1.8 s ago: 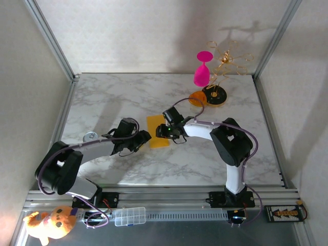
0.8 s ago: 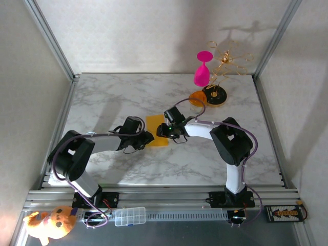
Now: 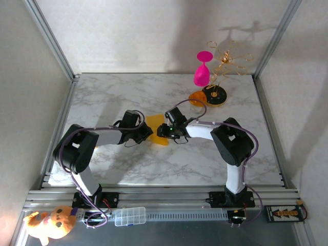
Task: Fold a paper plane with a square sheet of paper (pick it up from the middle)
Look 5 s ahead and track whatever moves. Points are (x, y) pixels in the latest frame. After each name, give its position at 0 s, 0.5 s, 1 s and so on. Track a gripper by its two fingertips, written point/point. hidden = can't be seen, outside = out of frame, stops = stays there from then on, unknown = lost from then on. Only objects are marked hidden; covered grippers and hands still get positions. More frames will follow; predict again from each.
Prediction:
orange paper sheet: (156, 130) (156, 129) (156, 129) (156, 129) (156, 130) (153, 131) (149, 133) stops
robot's left gripper: (152, 134)/(152, 133) (152, 133)/(152, 133) (152, 133)/(152, 133) (152, 133)/(152, 133) (152, 133)/(153, 133) (141, 125)/(144, 122) (147, 131)/(147, 130) stops
robot's right gripper: (159, 134)/(164, 135) (159, 127)/(169, 125) (152, 146)/(159, 136) (152, 143)/(156, 137) (155, 141)/(156, 139) (154, 148)/(154, 148) (151, 149)/(151, 149) (152, 145)/(153, 145) (156, 143)/(156, 143) stops

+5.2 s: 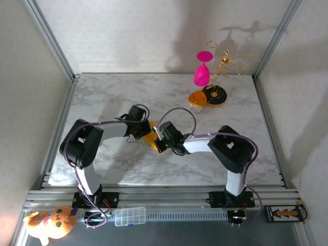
robot's left gripper: (149, 131)/(149, 131) (147, 125)/(149, 124) (147, 134)/(147, 133) (151, 137)/(152, 137) (150, 140)/(151, 140) stops

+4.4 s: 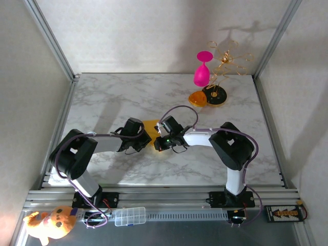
robot's left gripper: (150, 141)/(150, 141) (150, 141)/(150, 140) (151, 133)/(152, 132) (149, 135)/(150, 135) (147, 136)/(147, 136) (148, 135)/(148, 135) (148, 135)/(148, 135) (148, 135)/(148, 135) (147, 134)/(148, 134) (150, 133)/(151, 133) (151, 139)/(152, 139)

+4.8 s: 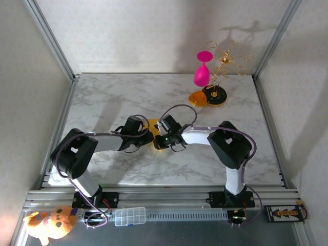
robot's left gripper: (152, 138)/(153, 138) (151, 138)/(152, 138) (149, 135)/(150, 135) (143, 123)/(143, 123) (151, 132)/(152, 132) (150, 135)/(150, 135) (150, 134)/(150, 134) (150, 134)/(150, 134) (147, 125)/(151, 122) (139, 134)/(144, 128) (144, 136)/(147, 132)
robot's right gripper: (155, 146)/(155, 146) (156, 147)/(156, 147) (156, 147)/(156, 147) (156, 147)/(156, 147) (156, 147)/(156, 147) (155, 144)/(155, 144) (155, 144)/(155, 144) (162, 152)/(162, 151) (160, 135)/(162, 135) (156, 135)/(159, 135) (159, 138)/(162, 138)

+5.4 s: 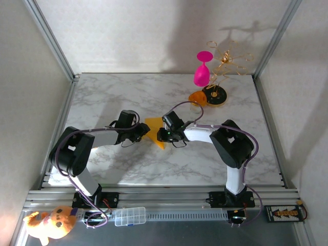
orange paper sheet: (155, 131) (154, 129) (152, 128) (151, 127) (149, 128) (147, 128) (147, 129) (146, 130) (146, 131) stops
robot's left gripper: (146, 134)/(149, 131) (148, 134)/(151, 131) (150, 134)/(151, 133) (149, 128)/(149, 128) (149, 127)/(149, 127) (148, 129)/(148, 128) (148, 129)/(148, 128) (133, 127)/(136, 122) (139, 134)/(141, 131) (145, 139)/(149, 135) (147, 136)/(150, 133)
robot's right gripper: (159, 138)/(162, 138) (159, 138)/(162, 138) (160, 137)/(163, 137) (162, 129)/(169, 127) (157, 142)/(162, 138) (155, 139)/(158, 137) (156, 140)/(158, 138) (157, 140)/(157, 140) stops

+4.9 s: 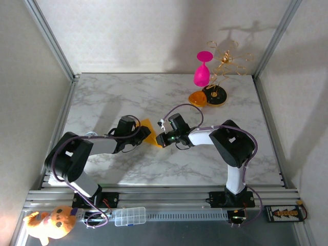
robot's left gripper: (147, 136)/(150, 132) (147, 137)/(151, 133) (146, 137)/(150, 133) (146, 137)/(150, 133) (146, 137)/(149, 133) (146, 136)/(149, 133) (143, 128)/(147, 125) (145, 134)/(147, 132) (145, 136)/(149, 132) (145, 136)/(150, 132) (145, 128)/(148, 124)

